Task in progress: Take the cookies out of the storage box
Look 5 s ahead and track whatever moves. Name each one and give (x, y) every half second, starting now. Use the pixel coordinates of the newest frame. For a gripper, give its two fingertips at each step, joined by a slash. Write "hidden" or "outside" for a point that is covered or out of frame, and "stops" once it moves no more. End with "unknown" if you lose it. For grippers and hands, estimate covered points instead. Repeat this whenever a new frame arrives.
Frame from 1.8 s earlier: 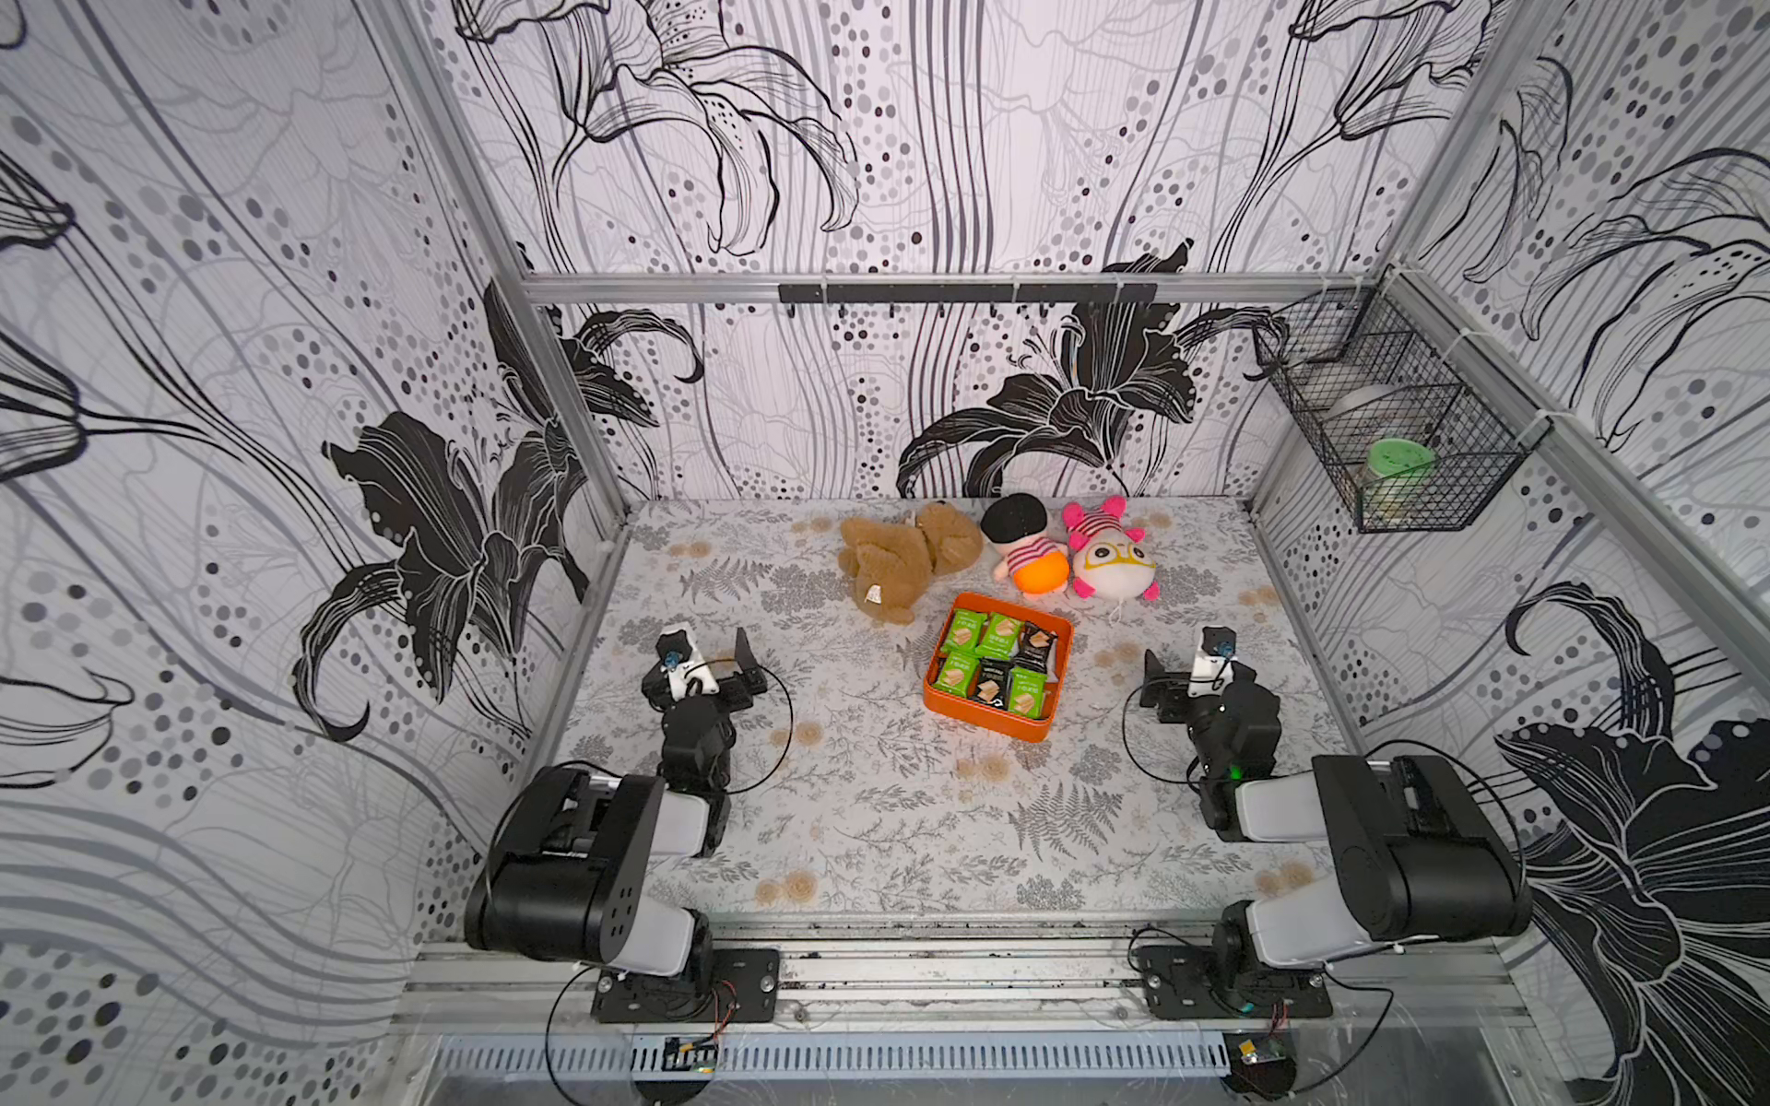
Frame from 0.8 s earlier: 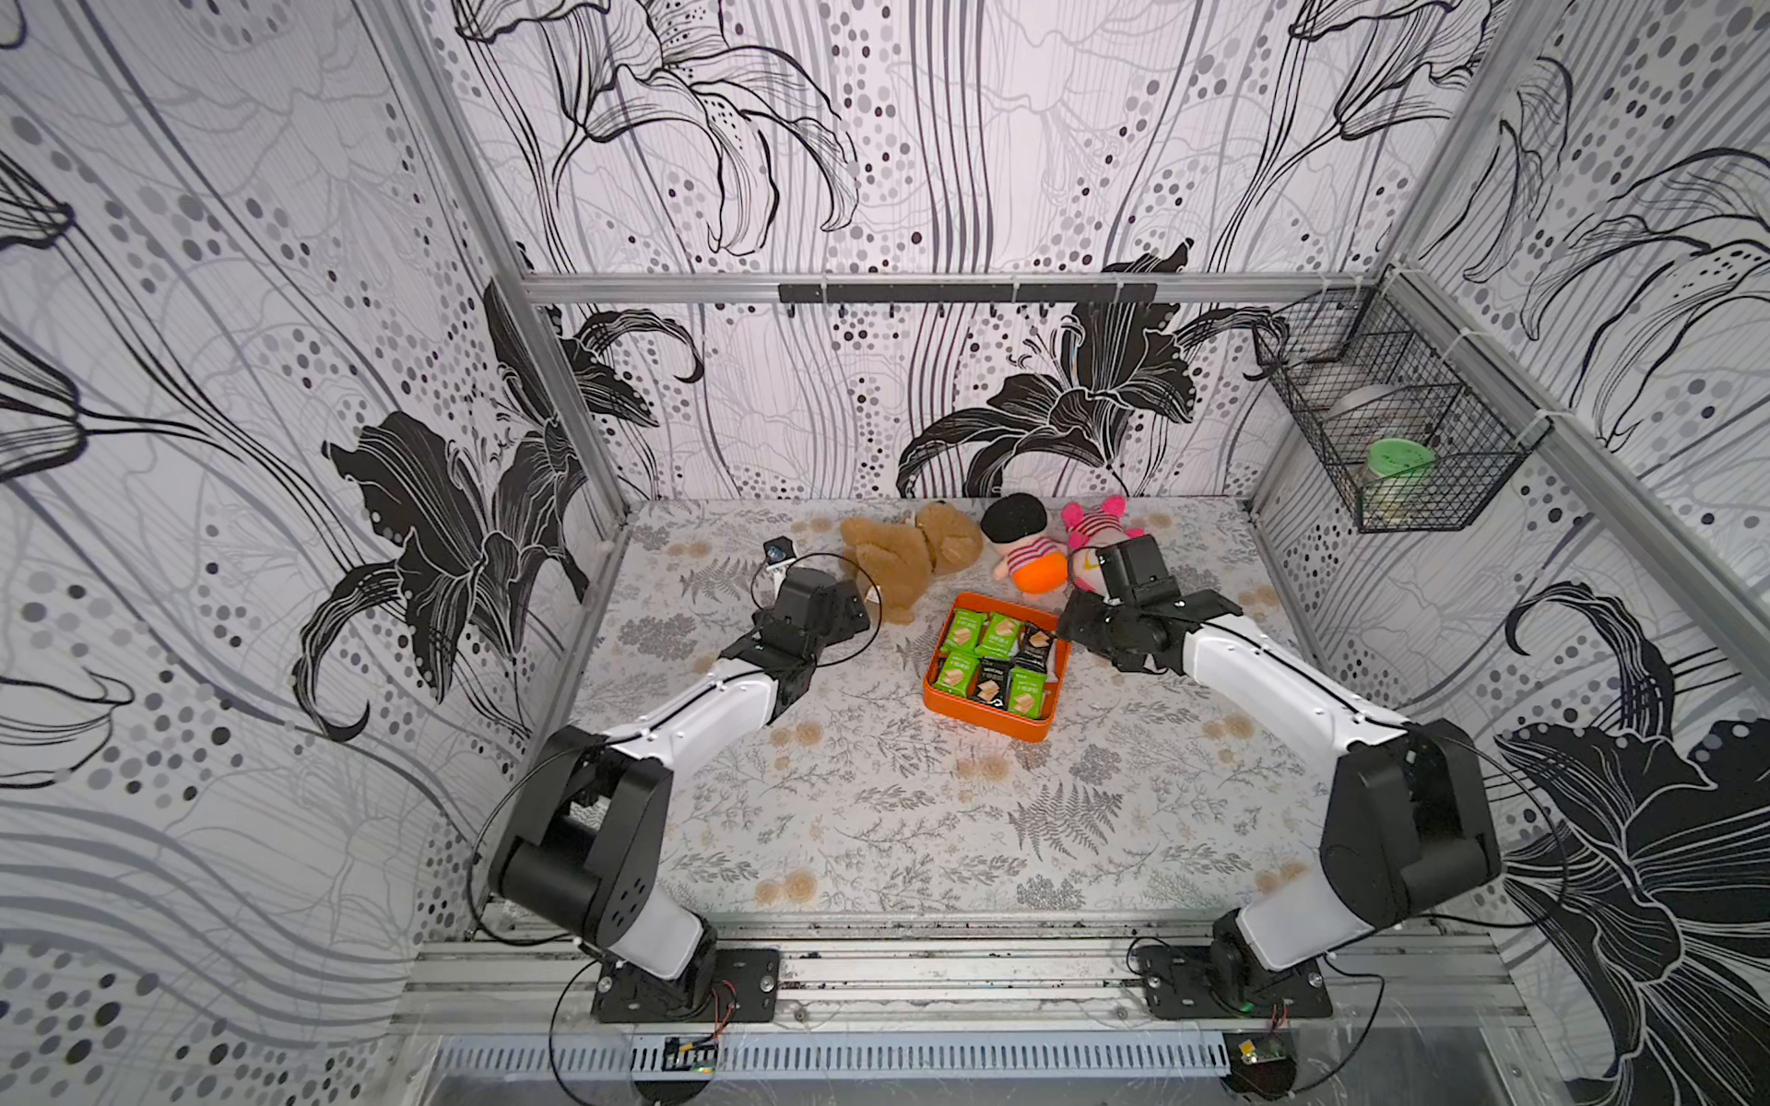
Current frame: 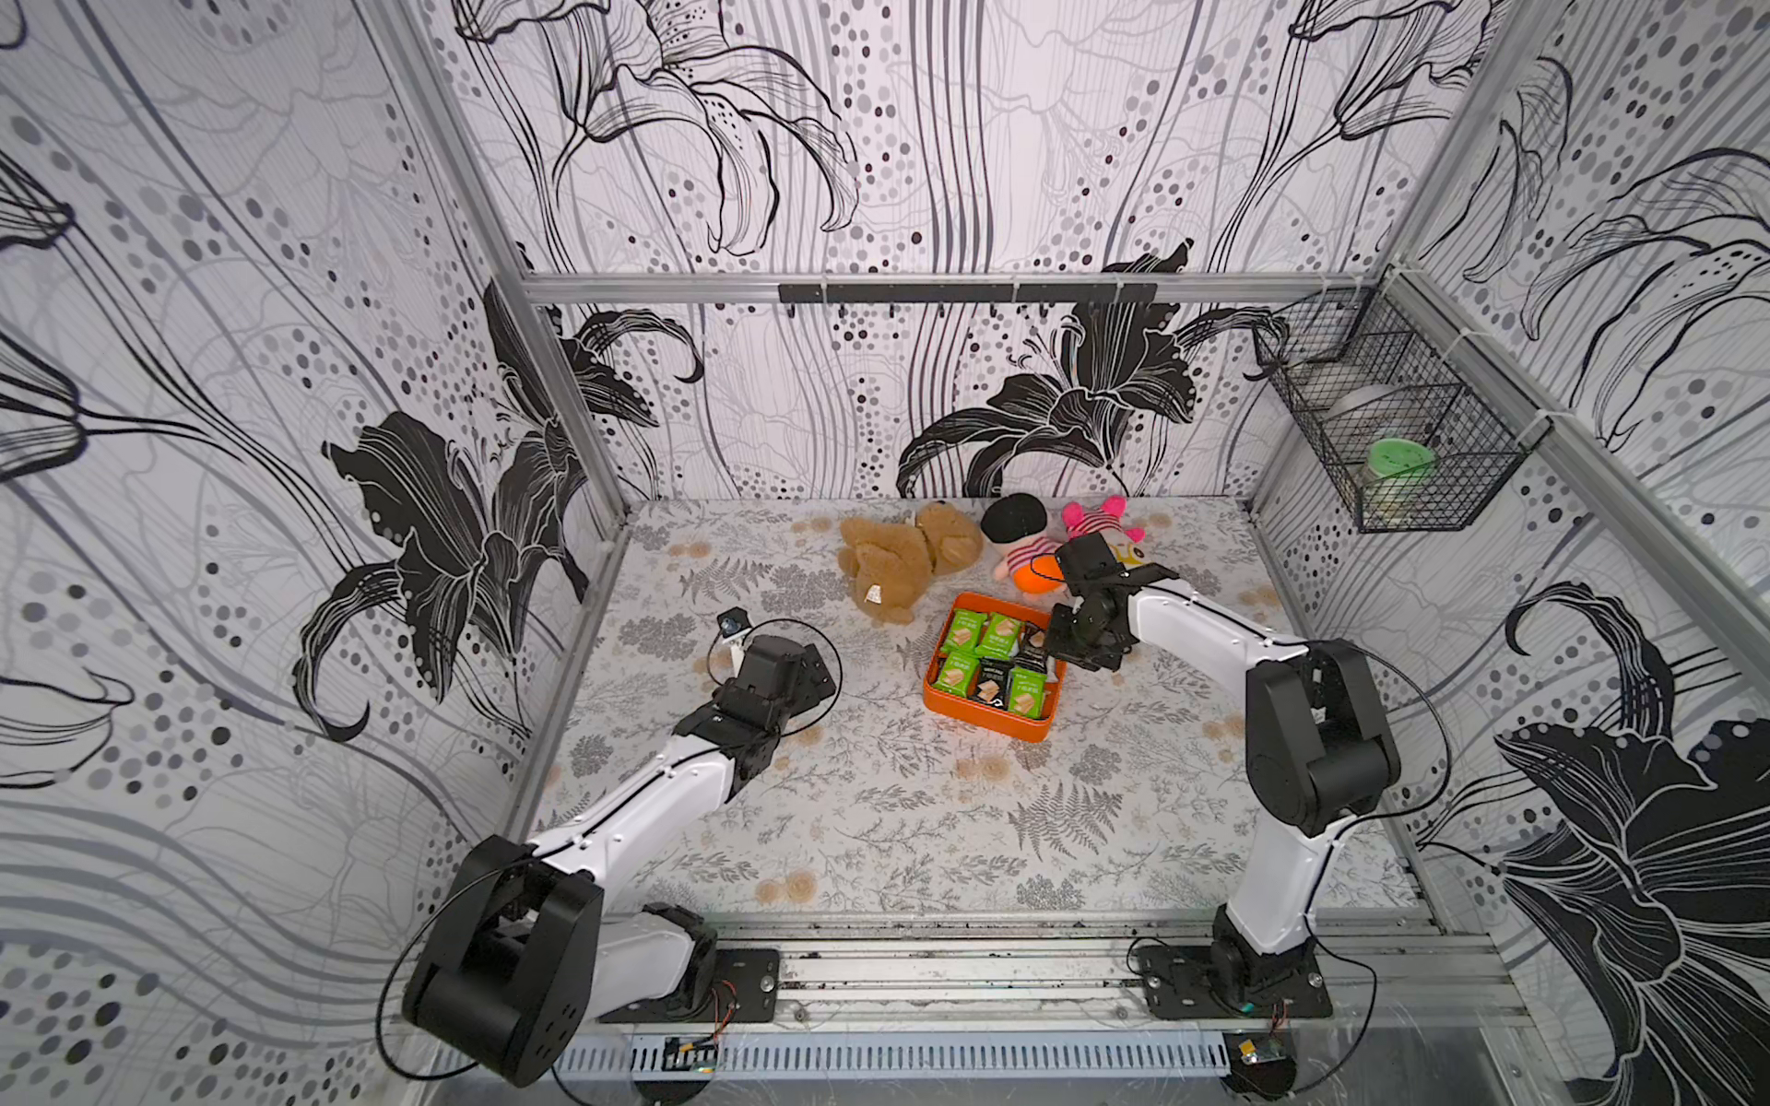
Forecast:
orange storage box: (998, 664) (993, 688) (946, 738) stops
black cookie packet: (1034, 647) (1025, 664) (965, 702) (965, 702) (965, 702) (965, 702) (965, 702) (965, 702) (965, 701) (965, 700) (989, 668)
green cookie packet: (1029, 694) (1026, 714) (985, 755) stops
green cookie packet: (998, 636) (989, 658) (929, 711) stops
robot's left gripper: (755, 688)/(817, 660) (758, 687)/(819, 658) (772, 686)/(829, 654) (777, 692)/(830, 656) (784, 700)/(834, 662) (780, 712)/(829, 672) (779, 712)/(828, 671) (772, 717)/(821, 676) (766, 724)/(815, 682) (766, 725)/(815, 682) (790, 715)/(839, 674)
robot's right gripper: (1060, 653)/(1073, 658) (1063, 662)/(1066, 663) (1000, 695)/(1007, 694) (972, 654)/(999, 652) (946, 682)/(985, 680) (946, 690)/(985, 686) (949, 696)/(987, 692) (949, 704)/(985, 701) (954, 704)/(981, 701) (950, 696)/(978, 693) (952, 663)/(979, 661)

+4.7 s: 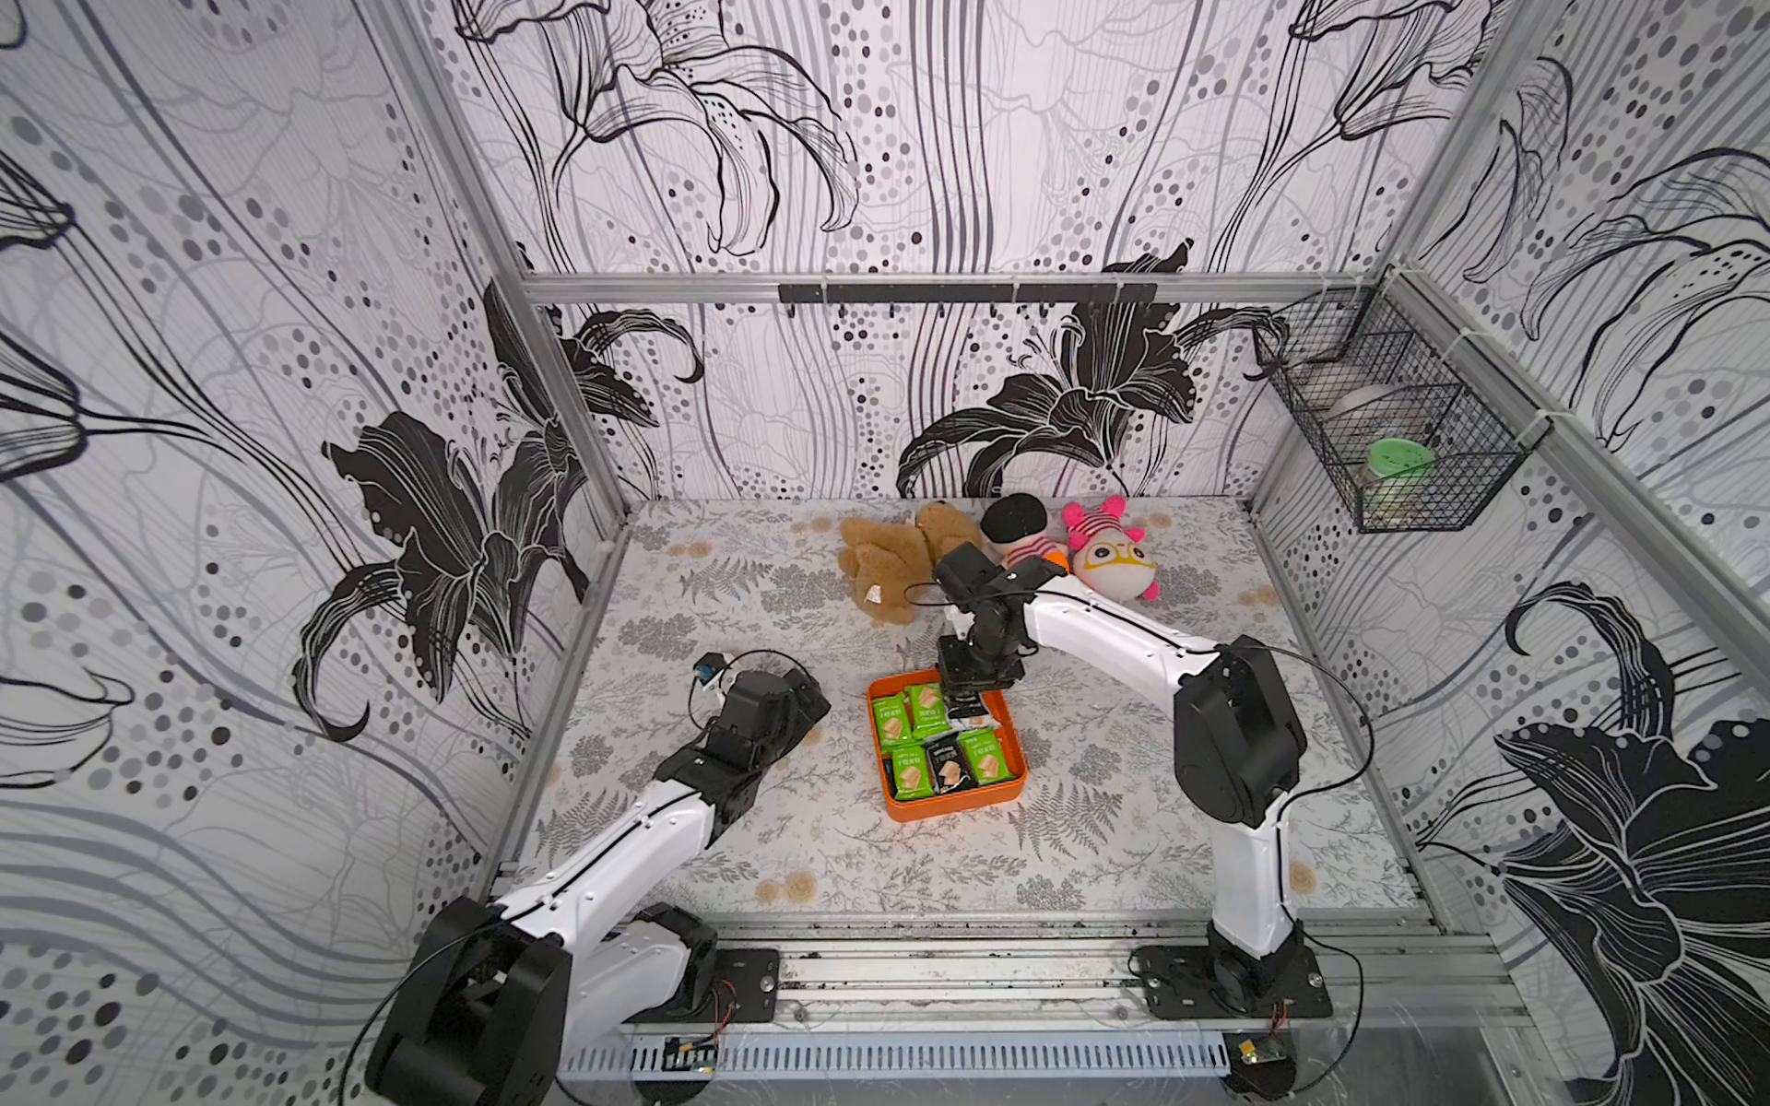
black cookie packet: (965, 700) (1001, 653) (1025, 655) (1048, 658) stops
robot's left gripper: (767, 726)/(816, 684) (809, 700)/(859, 662) (827, 698)/(880, 664) (830, 694)/(883, 661) (830, 694)/(884, 661) (831, 696)/(885, 662) (831, 697)/(884, 664) (814, 705)/(868, 672) stops
robot's right gripper: (946, 690)/(974, 688) (980, 642)/(1008, 640) (1038, 640)/(1065, 639) (1036, 654)/(1062, 653) (1032, 659)/(1069, 657) (1020, 633)/(1060, 631) (948, 671)/(984, 661) (947, 692)/(982, 678) (952, 702)/(988, 687) stops

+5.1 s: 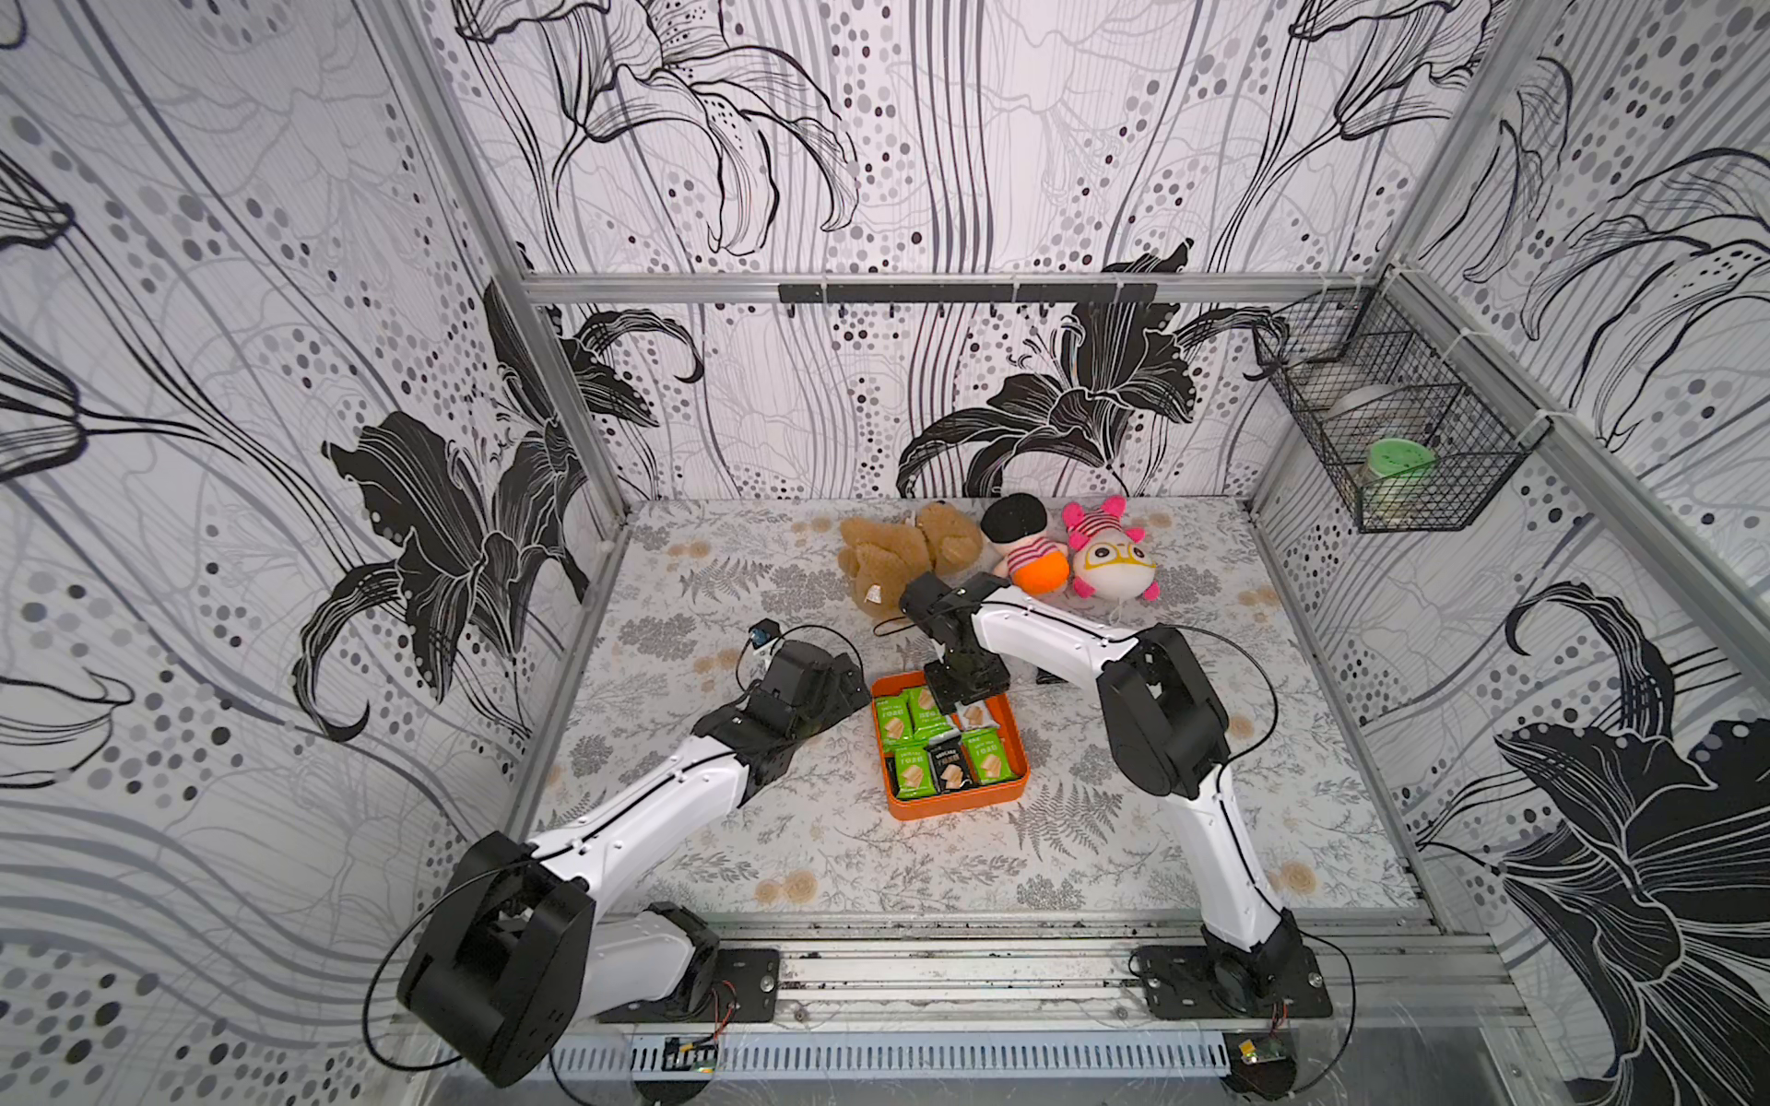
white cookie packet: (971, 708) (971, 708) (972, 706) (969, 690) (1005, 663) (1068, 649) (1084, 653) (1084, 653) (1084, 653) (1084, 653) hidden
robot's right gripper: (951, 708)/(985, 694) (953, 707)/(978, 697) (956, 695)/(982, 685) (939, 684)/(966, 678) (979, 639)/(1006, 638) (1067, 625)/(1094, 625) (1072, 640)/(1098, 637) (1073, 643)/(1099, 639) (1069, 637)/(1104, 634) (1057, 645)/(1095, 643) (975, 717)/(1014, 710)

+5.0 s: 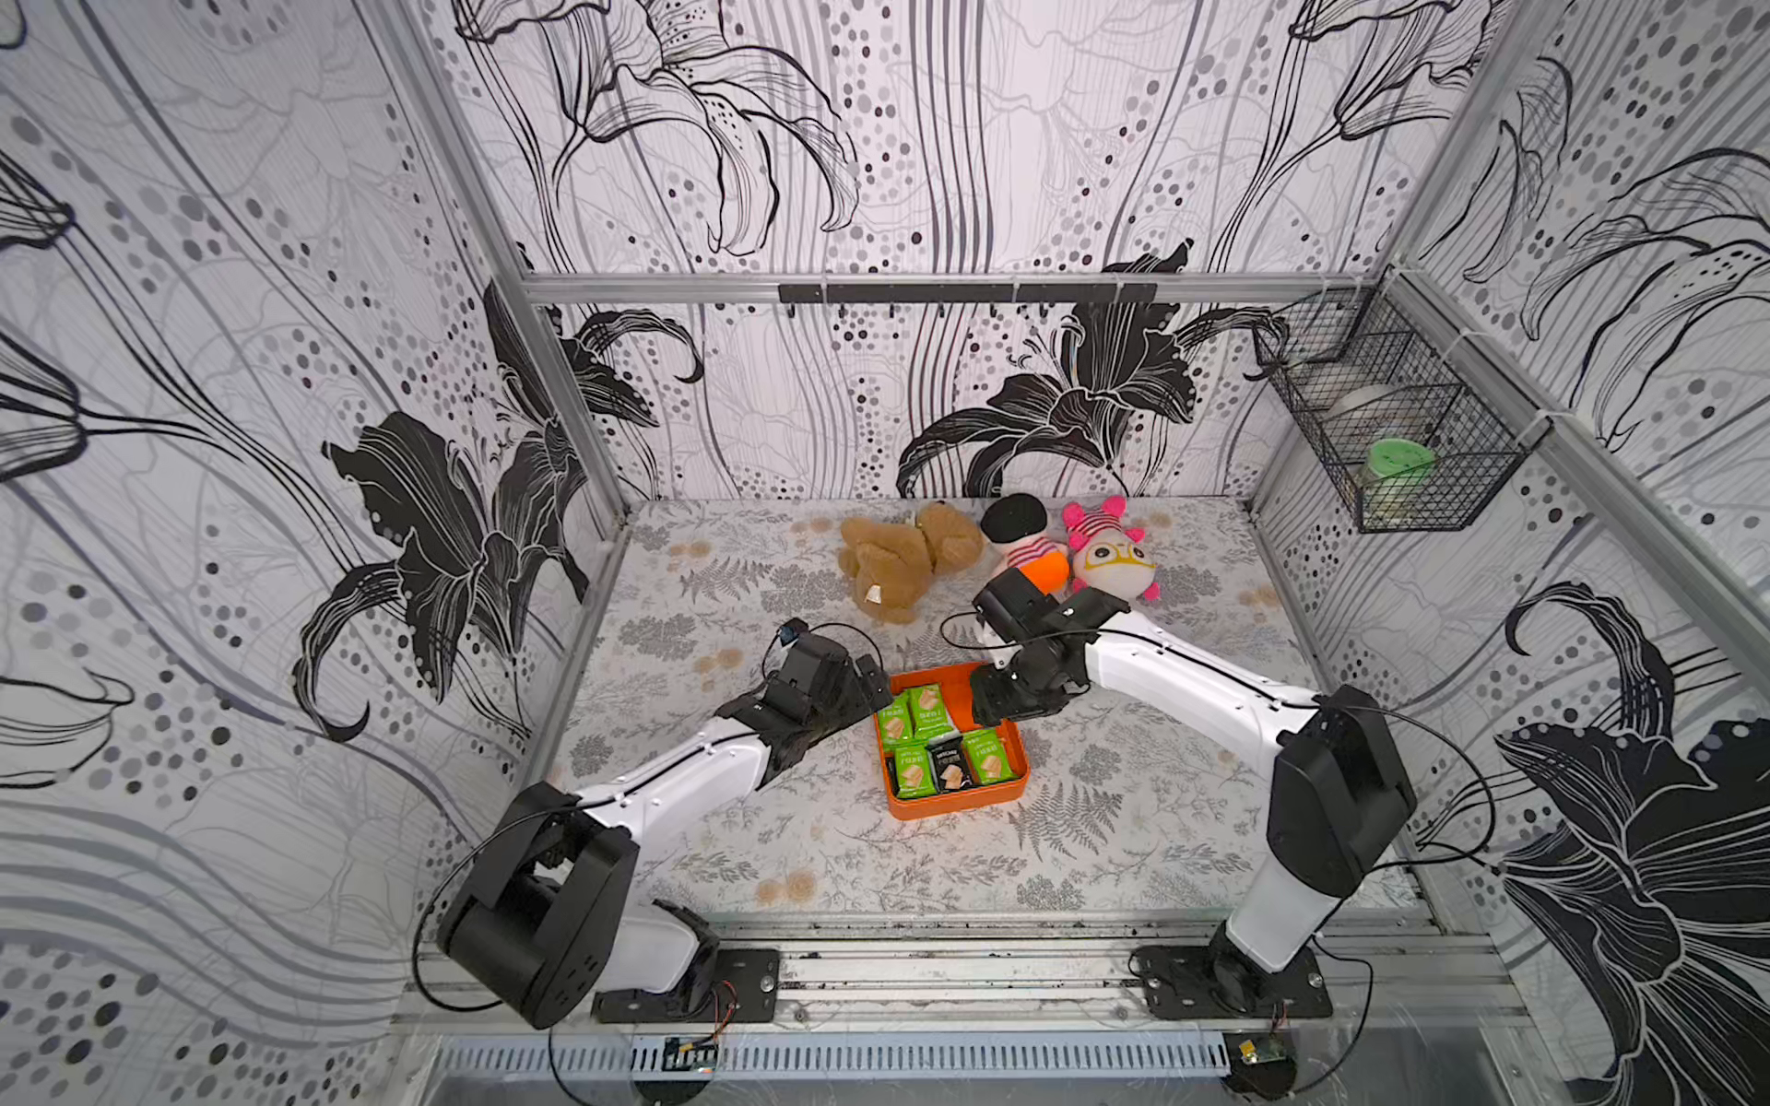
green cookie packet: (985, 755) (985, 755) (985, 755) (987, 758) (987, 758) (983, 747) (970, 702) (1007, 655) (1095, 653) (1126, 653) (1125, 652)
robot's right gripper: (975, 718)/(1013, 710) (965, 747)/(1004, 739) (967, 749)/(1007, 739) (967, 753)/(1007, 743) (970, 753)/(1001, 745) (959, 733)/(989, 725) (936, 687)/(965, 678) (987, 624)/(1016, 622) (1085, 639)/(1114, 641) (1114, 635)/(1143, 637) (1111, 635)/(1142, 637)

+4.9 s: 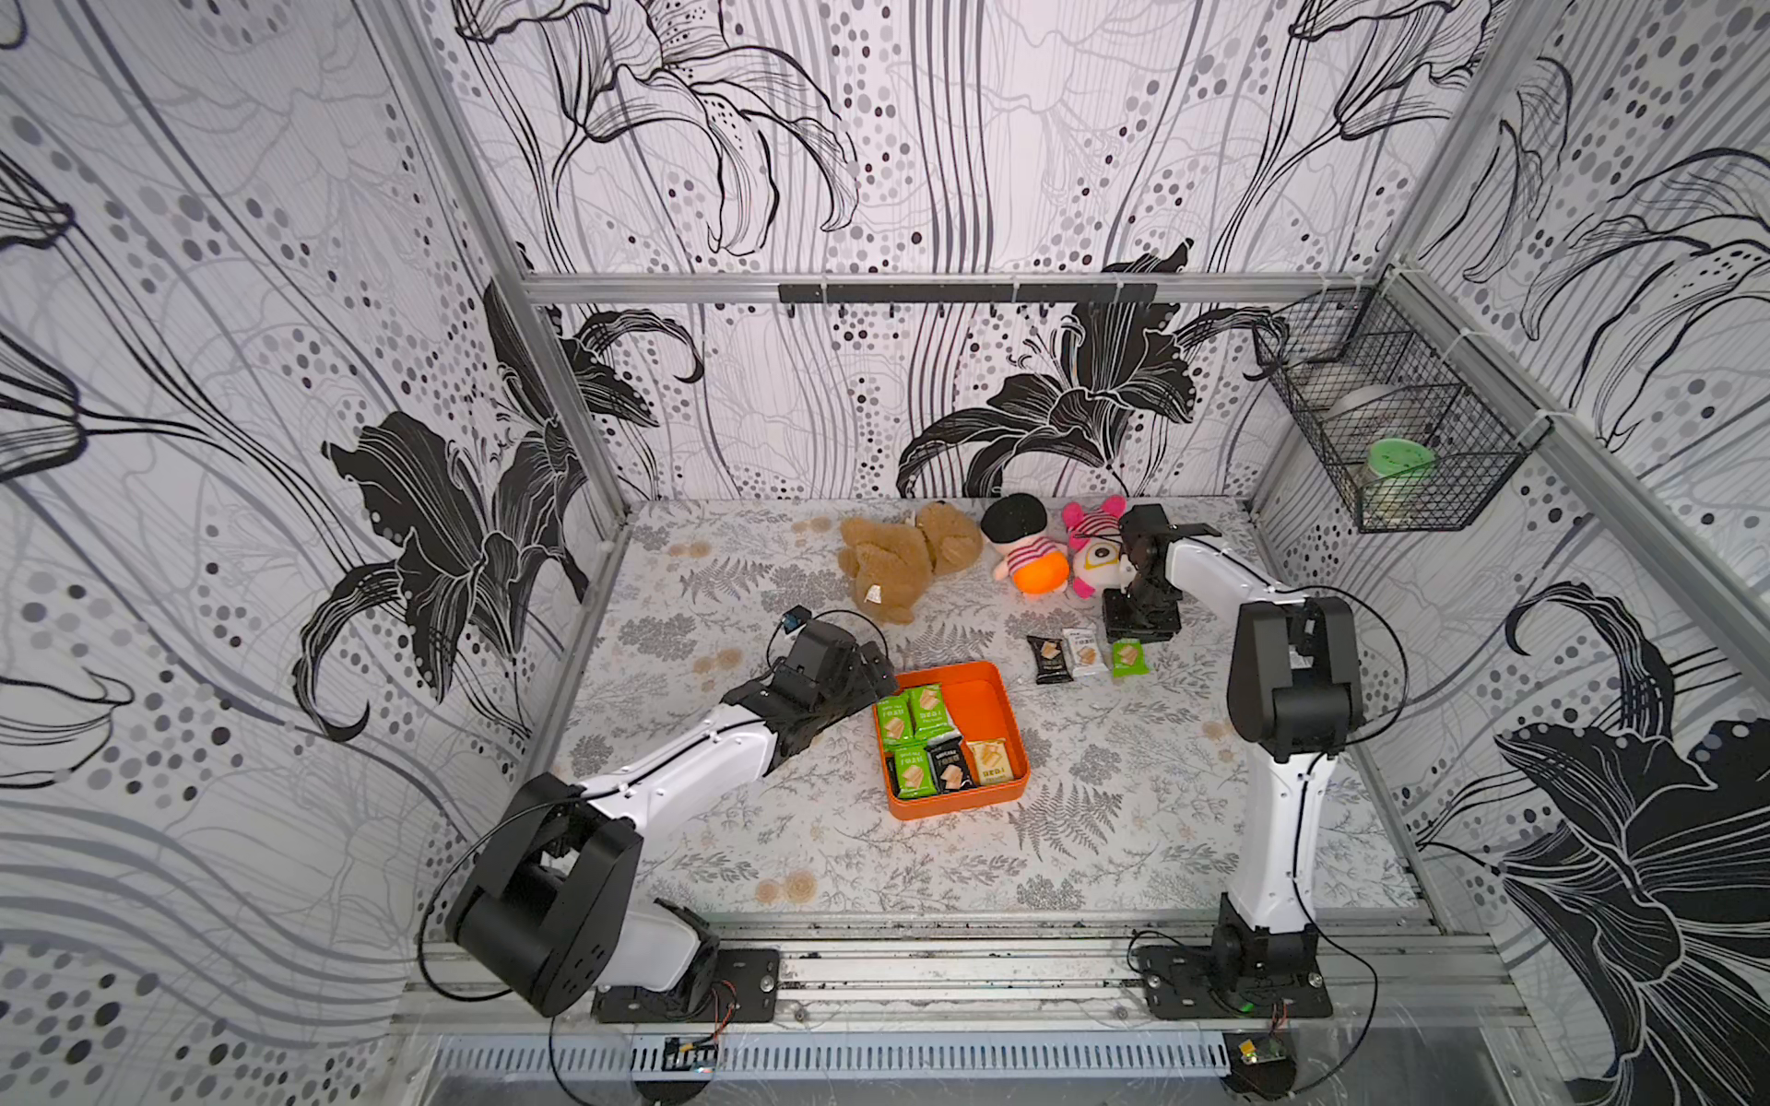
yellow cookie packet: (990, 760) (990, 760) (990, 760) (990, 760) (990, 760) (990, 761) (990, 762) (990, 763) (990, 763) (976, 713) (1018, 669)
robot's right gripper: (1112, 638)/(1142, 639) (1106, 624)/(1143, 626) (1033, 607)/(1068, 611) (965, 697)/(1001, 693) (968, 735)/(1006, 727) (968, 751)/(1009, 742) (971, 768)/(1011, 760) (973, 770)/(1010, 762) (977, 757)/(1006, 750) (963, 703)/(991, 696) (999, 656)/(1028, 653)

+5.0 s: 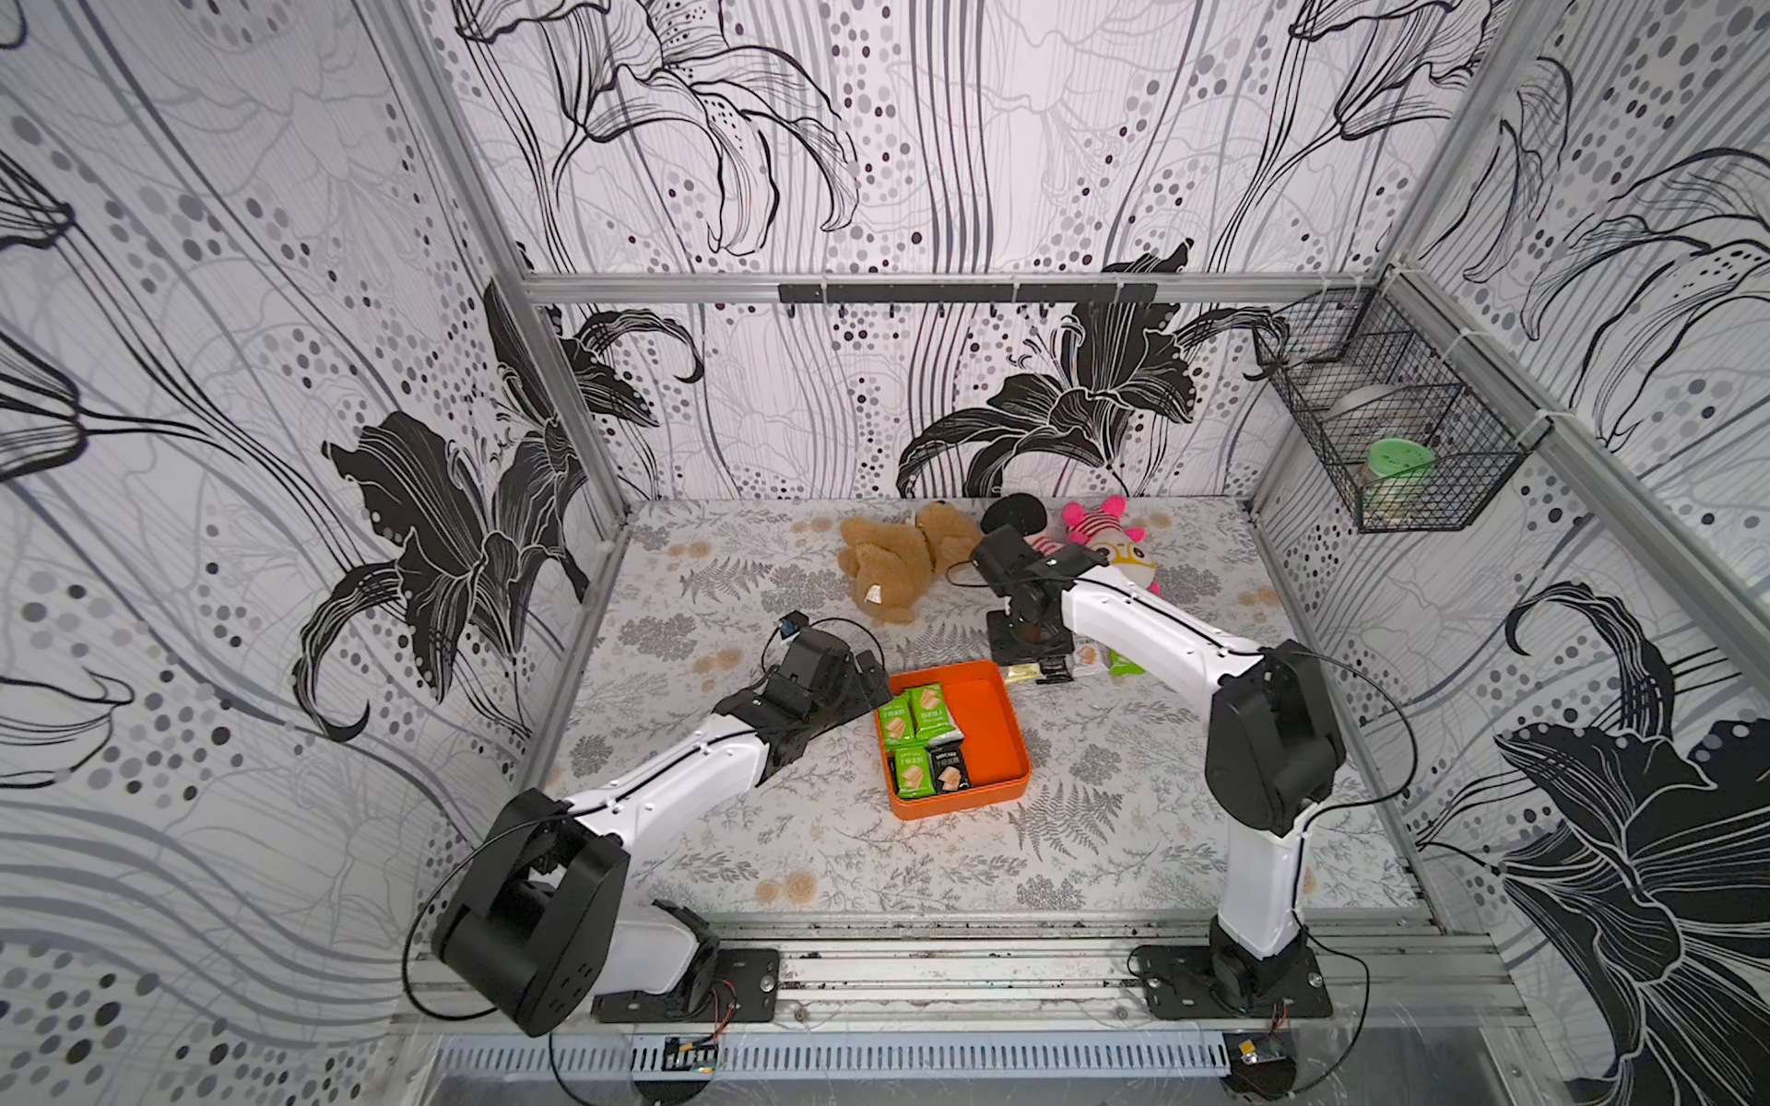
yellow cookie packet: (1021, 666) (1056, 689) (1059, 713) stops
robot's left gripper: (828, 702)/(885, 675) (830, 702)/(887, 675) (835, 695)/(891, 667) (835, 693)/(892, 665) (830, 702)/(886, 674) (799, 734)/(851, 700) (787, 733)/(838, 696) (783, 737)/(833, 699) (778, 742)/(828, 704) stops
robot's right gripper: (1006, 655)/(1035, 652) (1046, 692)/(1074, 689) (1046, 707)/(1073, 704) (1040, 705)/(1078, 701) (1008, 668)/(1048, 667) (930, 680)/(970, 675) (911, 691)/(949, 685) (911, 702)/(948, 695) stops

